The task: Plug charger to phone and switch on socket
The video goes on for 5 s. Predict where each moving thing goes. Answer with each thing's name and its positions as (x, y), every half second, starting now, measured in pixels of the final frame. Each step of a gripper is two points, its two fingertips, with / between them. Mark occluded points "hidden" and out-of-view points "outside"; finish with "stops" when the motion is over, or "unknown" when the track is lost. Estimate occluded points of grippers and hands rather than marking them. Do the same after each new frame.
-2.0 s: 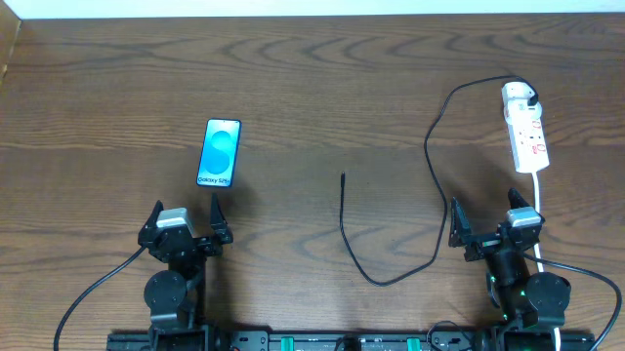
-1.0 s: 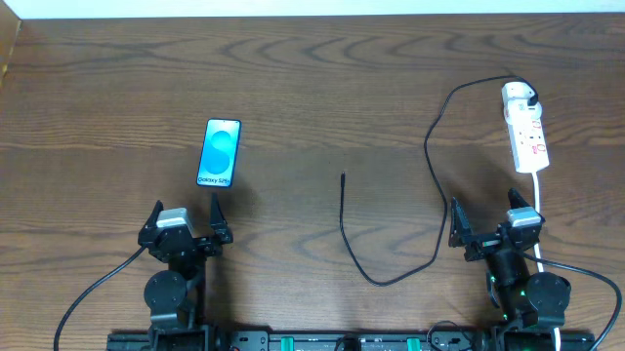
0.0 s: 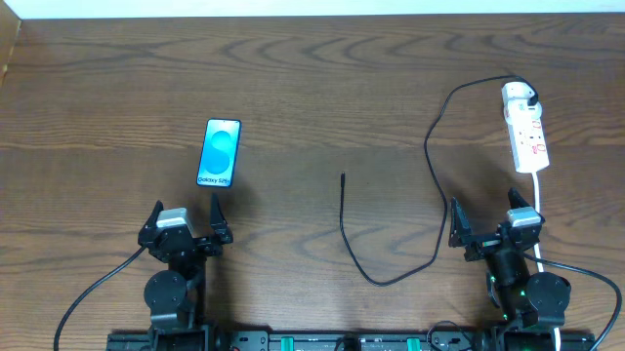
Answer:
robot's left gripper: (164, 203)/(214, 196) (164, 203)/(214, 196) (164, 203)/(214, 196) (164, 203)/(214, 196) (164, 202)/(213, 195) (150, 195)/(204, 187) (138, 161)/(195, 154) (143, 129)/(199, 123) (148, 121)/(203, 114) (168, 144)/(217, 137) (180, 161)/(225, 155)

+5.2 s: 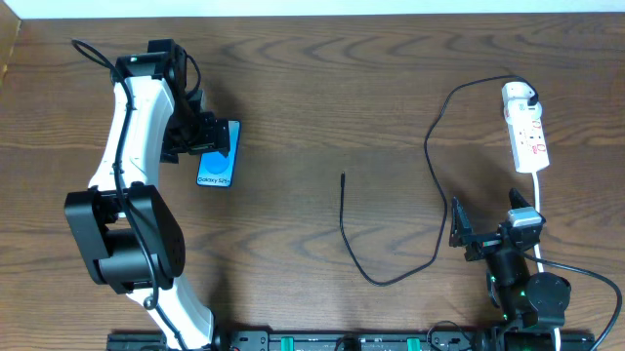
robot's left gripper: (181, 160)/(225, 154) (180, 157)/(226, 151) (180, 139)/(225, 135) (181, 135)/(226, 131) (190, 145)/(232, 142) (191, 144)/(232, 141) (192, 146)/(233, 143) (198, 149)/(239, 147) (201, 156)/(241, 154) (201, 151)/(241, 149) (201, 151)/(241, 151)

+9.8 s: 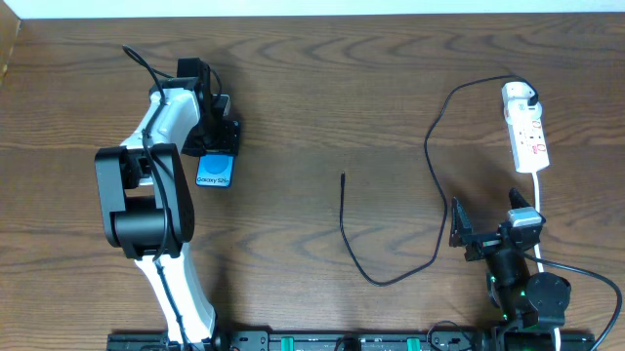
smartphone with blue screen: (218, 153) (218, 154) (223, 145) (246, 148) (271, 153) (285, 149) (289, 144) (290, 141) stops
robot's left gripper: (205, 151)/(234, 153) (204, 151)/(234, 153) (199, 136)/(231, 137) (233, 149)/(260, 140) (266, 163)/(283, 137) (283, 160)/(292, 124) (286, 158)/(292, 120) (288, 155)/(292, 116) stops

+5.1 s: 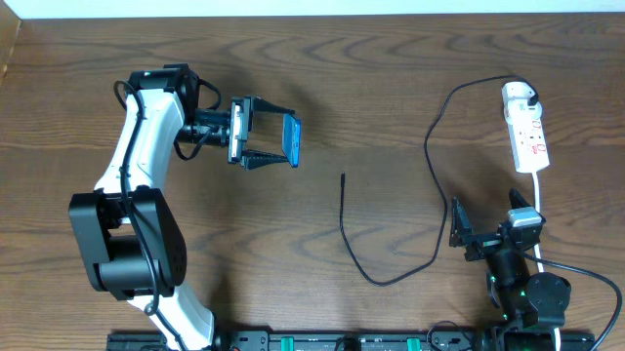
smartphone with blue screen: (291, 139) (291, 139) (291, 139) (291, 139) (286, 146) (275, 158) (285, 158) (289, 156) (290, 155) (295, 156) (306, 158)
robot's left gripper: (288, 154)/(292, 114) (288, 154)/(292, 114) (288, 154)/(292, 114) (288, 153)/(292, 114) (282, 163)/(290, 127) (269, 172)/(283, 139) (281, 169)/(298, 138) (283, 167)/(299, 136) (284, 167)/(300, 136) (290, 169)/(307, 138) (301, 171)/(320, 141)
robot's right gripper: (455, 200)/(507, 191) (455, 200)/(507, 191) (455, 200)/(507, 191) (455, 200)/(507, 191) (455, 200)/(507, 191) (455, 200)/(507, 191) (455, 200)/(508, 191) (461, 194)/(515, 183) (451, 166)/(501, 145) (417, 148)/(442, 136) (410, 142)/(428, 152)

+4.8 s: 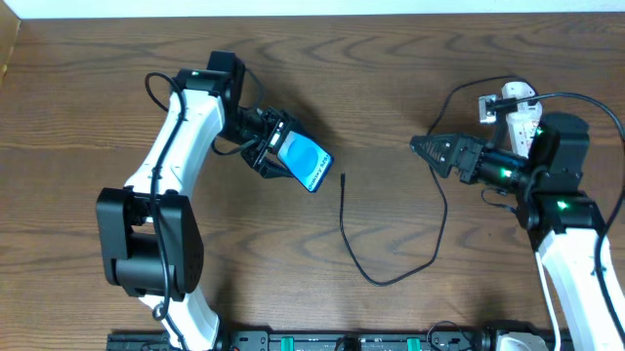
smartphone with blue screen: (301, 158) (314, 157) (331, 157) (350, 170) (362, 170) (368, 170) (372, 171) (376, 173) (378, 175) (378, 175) (389, 168)
robot's left gripper: (295, 171)/(314, 141) (306, 171)/(323, 141) (322, 172)/(336, 140) (343, 185)/(358, 153) (354, 185)/(368, 152) (359, 184)/(372, 151) (362, 186)/(376, 153) (372, 189)/(387, 156) (372, 189)/(387, 156) (372, 189)/(387, 156) (373, 184)/(392, 141)
robot's right gripper: (412, 141)/(431, 145) (404, 147)/(422, 159) (374, 159)/(399, 170) (359, 168)/(385, 176) (361, 168)/(385, 177) (367, 172)/(386, 181) (375, 174)/(385, 179) (379, 173)/(387, 177) (383, 173)/(385, 174) (384, 173)/(384, 173) (393, 167)/(394, 167)

